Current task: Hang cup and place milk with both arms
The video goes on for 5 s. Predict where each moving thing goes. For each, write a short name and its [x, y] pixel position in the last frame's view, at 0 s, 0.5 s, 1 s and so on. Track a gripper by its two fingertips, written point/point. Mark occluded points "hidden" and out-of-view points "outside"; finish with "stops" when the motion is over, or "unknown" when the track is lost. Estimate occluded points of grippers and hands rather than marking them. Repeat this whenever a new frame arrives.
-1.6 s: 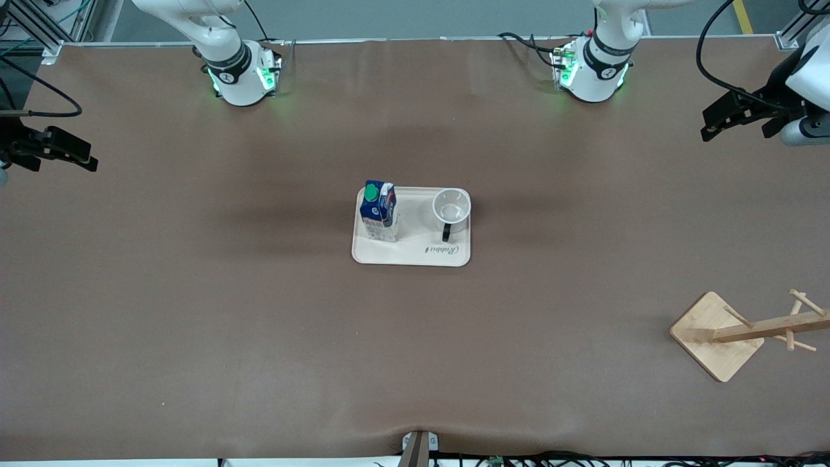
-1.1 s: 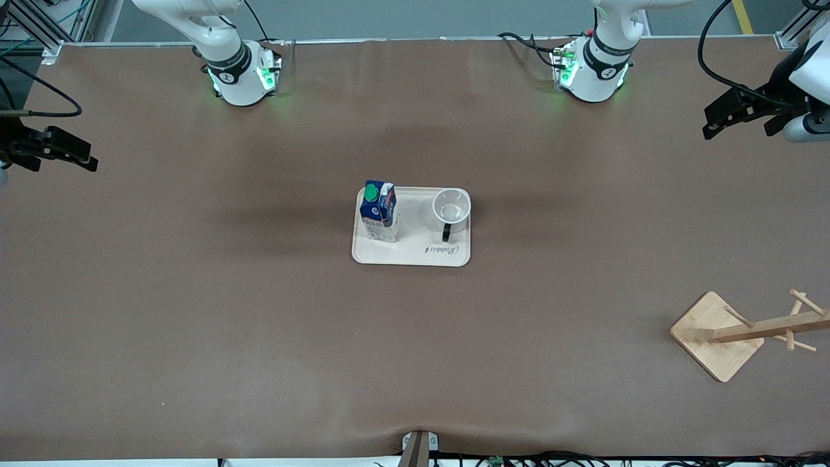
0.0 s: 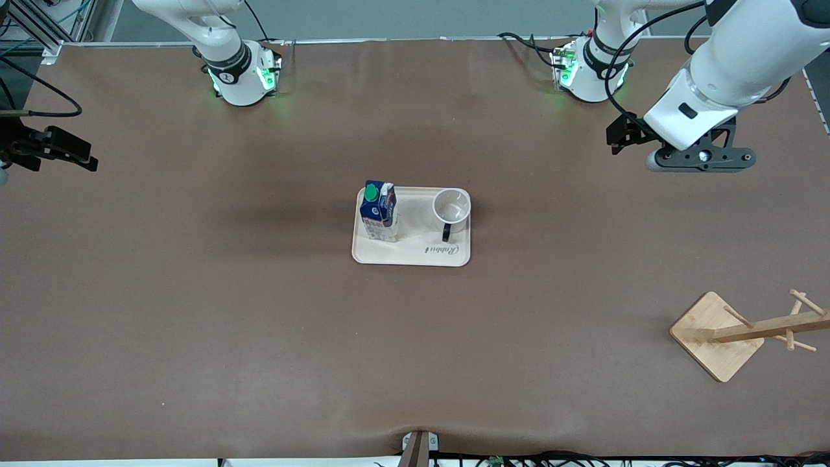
white smiley mug: [451, 210] [451, 210] [451, 210] [451, 210] [451, 210] [451, 210] [449, 213] [475, 233] [563, 233] [650, 234] [715, 244]
robot's left gripper: [616, 149]/[668, 150] [604, 156]/[654, 158] [548, 172]/[594, 174] [493, 181]/[533, 184] [463, 193]/[496, 194] [454, 204]/[476, 204] [463, 211]/[465, 211] [494, 226]/[496, 226] [578, 228]/[581, 227] [679, 229]/[683, 230] [771, 237]/[775, 238]
robot's right gripper: [41, 166]/[94, 166] [41, 166]/[94, 166] [41, 166]/[94, 166] [41, 165]/[94, 165] [42, 168]/[93, 169] [44, 168]/[95, 169] [58, 183]/[108, 182] [95, 205]/[141, 203] [139, 204]/[175, 203] [205, 196]/[244, 194] [293, 188]/[334, 185]

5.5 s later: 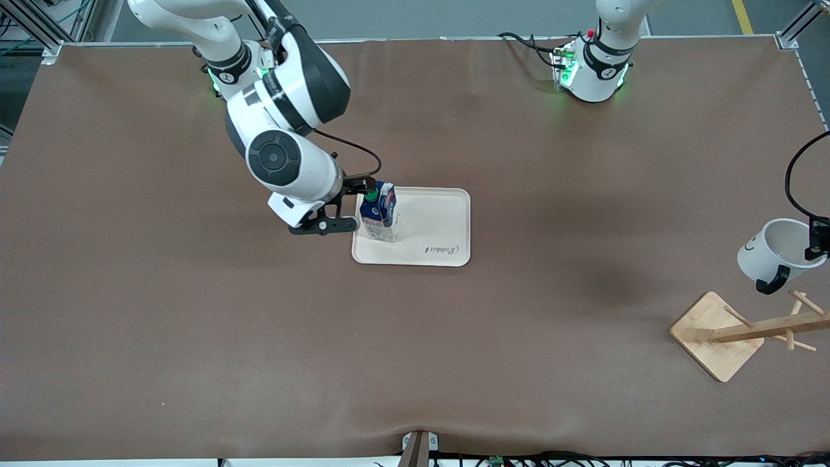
white smiley mug: [778, 254] [788, 268] [789, 289] [778, 321] [783, 293] [779, 302] [776, 314] [781, 298] [779, 301] [776, 311] [779, 301]
blue and white milk carton: [379, 211] [379, 211] [379, 211] [381, 211] [382, 209] [363, 213] [303, 223] [279, 227] [222, 231] [188, 232] [180, 230]
robot's left gripper: [809, 257]/[813, 258] [820, 274]/[825, 275] outside [821, 285]/outside [792, 258]/outside [744, 223]/[798, 217] [695, 198]/[757, 197] [694, 165]/[757, 162] [707, 148]/[768, 143] stops
robot's right gripper: [325, 192]/[365, 190] [352, 185]/[390, 182] [355, 194]/[393, 191] [363, 203]/[399, 199] [370, 195]/[392, 194] [342, 196]/[363, 196] [283, 209]/[305, 211] [262, 210]/[282, 212] [202, 218]/[223, 218] [167, 220]/[187, 221] [159, 220]/[178, 220]

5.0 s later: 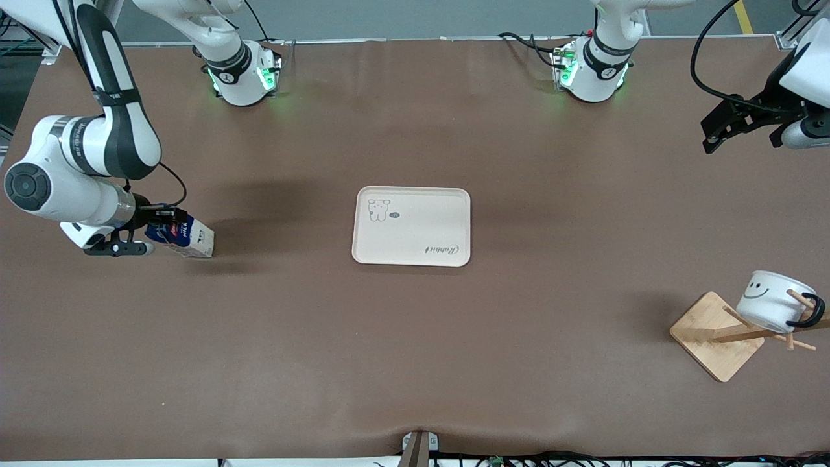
robot's left gripper: [709, 149]/[770, 143] [702, 158]/[762, 153] [696, 163]/[754, 159] [693, 166]/[751, 161] [694, 166]/[752, 161] [695, 165]/[754, 163] [701, 165]/[762, 163] stops
robot's right gripper: [159, 220]/[178, 220] [157, 220]/[180, 219] [147, 220]/[183, 218] [136, 222]/[174, 221] [73, 228]/[120, 227] [30, 235]/[85, 233] [40, 192]/[94, 187] [2, 168]/[62, 164] [25, 159]/[82, 153] stops

